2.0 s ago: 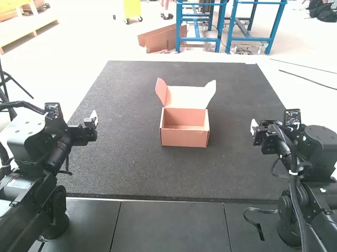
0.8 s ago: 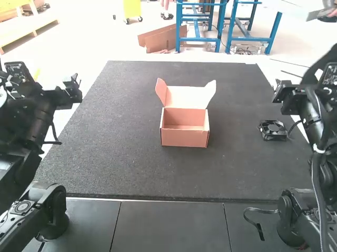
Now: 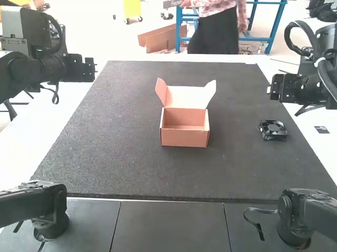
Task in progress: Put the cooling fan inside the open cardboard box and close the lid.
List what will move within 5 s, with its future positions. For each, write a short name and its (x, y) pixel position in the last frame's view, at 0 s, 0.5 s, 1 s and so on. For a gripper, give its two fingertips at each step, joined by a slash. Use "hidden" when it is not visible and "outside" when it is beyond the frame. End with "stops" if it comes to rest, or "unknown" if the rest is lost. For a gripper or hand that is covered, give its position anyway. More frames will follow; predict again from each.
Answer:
black cooling fan: (273, 130) (273, 130) (273, 130) (273, 130) (273, 130) (273, 130) (274, 130) (275, 131) (276, 132) (262, 87) (226, 88)
robot's left gripper: (63, 70)/(95, 70) (72, 76)/(102, 76) (75, 71)/(104, 71) (75, 71)/(104, 71) (75, 71)/(104, 71) (75, 72)/(104, 72) (75, 72)/(104, 72) (75, 72)/(104, 72) (74, 68)/(104, 68) (76, 73)/(105, 73) (76, 74)/(105, 74)
robot's right gripper: (272, 94)/(306, 94) (276, 106)/(307, 106) (294, 116)/(322, 117) (289, 120)/(314, 119) (287, 124)/(311, 124) (288, 124)/(311, 123) (286, 126)/(309, 126) (286, 130)/(305, 130) (291, 133)/(291, 133) (279, 88)/(279, 88) (227, 82)/(227, 82)

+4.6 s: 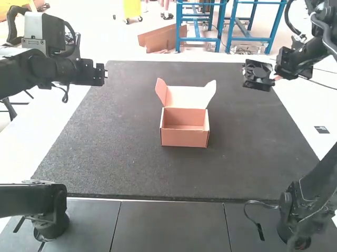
black cooling fan: (258, 76) (218, 91) (192, 105) (189, 118) (187, 127) stops
robot's left gripper: (76, 74)/(105, 75) (76, 75)/(105, 75) (76, 76)/(105, 75) (76, 76)/(105, 75) (78, 74)/(107, 72) (103, 77)/(127, 75) (123, 77)/(146, 75) (134, 79)/(155, 77) (134, 81)/(155, 80) (138, 79)/(159, 77) (146, 80)/(166, 78)
robot's right gripper: (272, 79)/(272, 79) (219, 85)/(219, 85) (204, 108)/(204, 108) (199, 115)/(199, 115) (180, 102)/(200, 108) (208, 75)/(228, 79) (206, 80)/(226, 81) (207, 79)/(226, 81) (207, 80)/(224, 83) (205, 83)/(220, 86) (208, 83)/(217, 85)

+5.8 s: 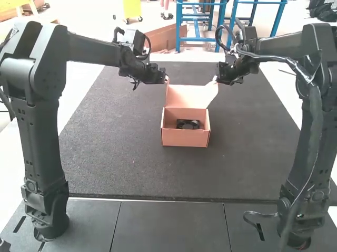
pink cardboard box: (187, 115) (187, 115) (186, 113) (186, 112) (185, 113) (184, 114) (184, 119) (184, 119) (184, 119) (184, 122) (183, 124)
robot's left gripper: (146, 82)/(166, 80) (147, 84)/(166, 81) (147, 85)/(167, 83) (148, 88)/(168, 86) (146, 91)/(167, 89) (145, 99)/(165, 97) (137, 107)/(158, 107) (126, 67)/(149, 68) (155, 73)/(177, 76) (166, 96)/(186, 100) (165, 113)/(185, 118)
robot's right gripper: (214, 81)/(215, 82) (214, 82)/(214, 82) (208, 83)/(208, 83) (208, 88)/(208, 88) (210, 95)/(210, 95) (207, 108)/(207, 108) (202, 124)/(207, 123) (207, 90)/(230, 89) (235, 83)/(261, 81) (238, 80)/(263, 79) (237, 86)/(262, 86)

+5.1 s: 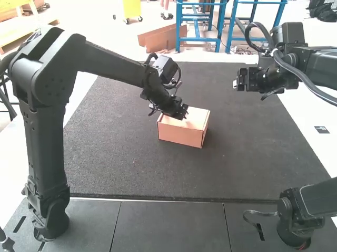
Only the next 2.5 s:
robot's left gripper: (165, 112)/(185, 117) (142, 27)/(167, 27) (98, 54)/(126, 56) (81, 100)/(110, 102) (66, 117)/(94, 113) (55, 121)/(84, 115)
robot's right gripper: (236, 86)/(262, 85) (235, 57)/(261, 58) (256, 63)/(285, 66) (281, 85)/(317, 88) (263, 121)/(293, 122) (262, 121)/(291, 122)

